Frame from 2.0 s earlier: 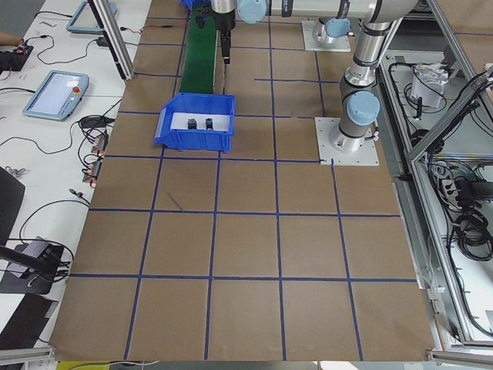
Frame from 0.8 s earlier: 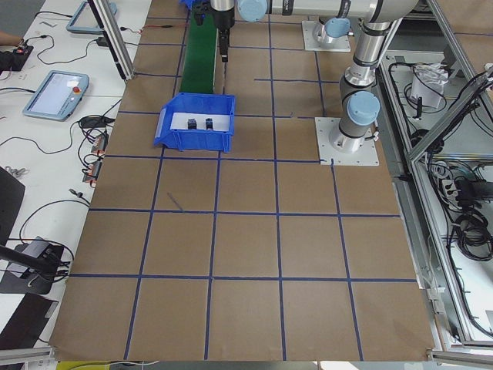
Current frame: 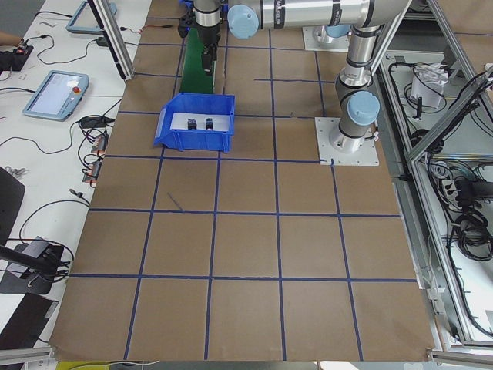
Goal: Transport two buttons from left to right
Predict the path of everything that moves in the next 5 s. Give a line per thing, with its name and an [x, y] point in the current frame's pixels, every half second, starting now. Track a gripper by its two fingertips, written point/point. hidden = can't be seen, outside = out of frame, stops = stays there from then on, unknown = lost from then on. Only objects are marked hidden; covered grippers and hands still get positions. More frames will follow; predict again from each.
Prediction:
red push button: [209, 124] [209, 124] [209, 124] [209, 124] [209, 124] [209, 124] [209, 124] [209, 124] [208, 123] [204, 113] [203, 101]
robot's left gripper: [206, 81]/[214, 67] [197, 104]/[214, 93] [194, 118]/[213, 111] [201, 122]/[218, 116] [205, 124]/[219, 118] [205, 124]/[217, 119] [204, 125]/[217, 120] [203, 125]/[216, 120] [205, 123]/[212, 120] [198, 110]/[205, 107] [192, 93]/[197, 89]

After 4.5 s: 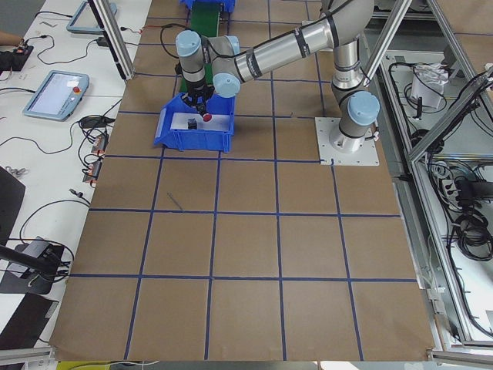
red push button: [204, 113] [203, 101] [202, 89] [200, 77] [202, 78] [202, 77] [202, 76] hidden hidden hidden hidden
robot's left gripper: [198, 111]/[205, 108] [192, 94]/[197, 90] [191, 80]/[193, 75] [193, 79]/[194, 74] [196, 80]/[196, 76] [196, 79]/[197, 74] [195, 74]/[197, 62] [187, 83]/[194, 69] [178, 106]/[191, 93] [179, 118]/[197, 110] [184, 126]/[202, 119]

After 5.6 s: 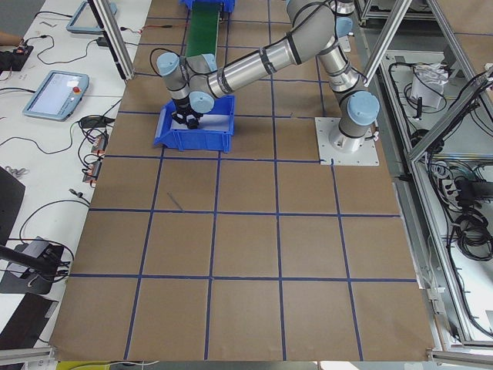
red push button: hidden hidden hidden [203, 62] hidden hidden [203, 56] [204, 55] [204, 53] stops
yellow push button: [192, 124] [193, 107] [195, 89] [196, 81] [198, 82] [199, 83] [199, 81] [199, 79] [199, 77] [199, 75] [199, 73]
robot's left gripper: [189, 127]/[198, 124] [184, 113]/[192, 109] [186, 91]/[189, 85] [191, 84]/[193, 78] [193, 88]/[194, 82] [192, 76]/[195, 63] [214, 63]/[218, 49] [222, 66]/[224, 52] stops

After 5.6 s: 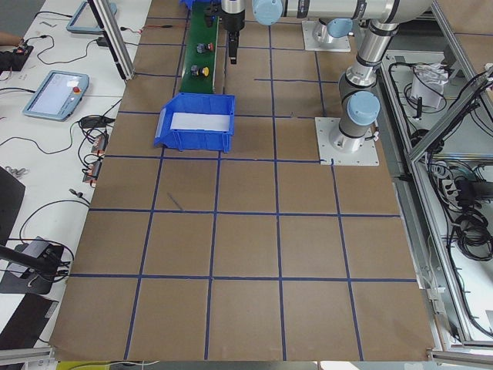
red push button: [204, 48] [204, 47] [205, 45] [205, 44] [205, 42] [205, 40] [206, 38] [206, 36] [206, 35] [206, 34] hidden
yellow push button: [200, 71] [200, 69] [200, 68] [200, 66] [200, 64] [200, 62] [200, 60] [201, 58] [201, 57] stops
robot's right gripper: outside outside outside outside [235, 2]/outside [222, 17]/[223, 7] [214, 32]/[215, 22] [209, 38]/[211, 27] [209, 40]/[210, 31] [206, 34]/[206, 30] [202, 11]/[202, 7]

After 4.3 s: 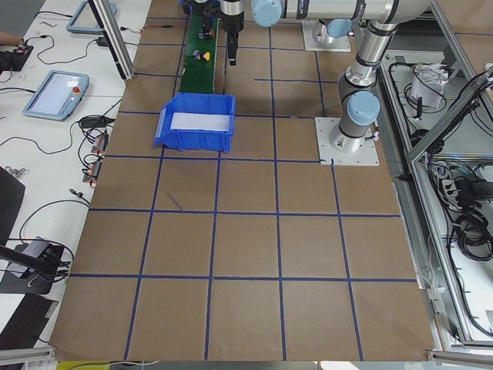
yellow push button: [201, 55] [201, 54] [202, 52] [202, 50] [202, 48] [202, 47] [203, 45] [203, 44] [203, 42] stops
robot's right gripper: [208, 38]/[209, 33] [202, 20]/[203, 16] outside outside outside outside outside outside outside [200, 20]/[200, 10] [198, 35]/[200, 24]

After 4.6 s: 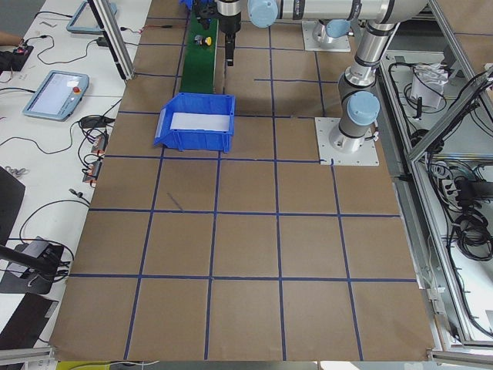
robot's right gripper: [199, 25]/[199, 14] [197, 37]/[200, 26] [197, 39]/[199, 31] [197, 35]/[199, 30] [195, 16]/[196, 12] outside outside outside outside outside outside

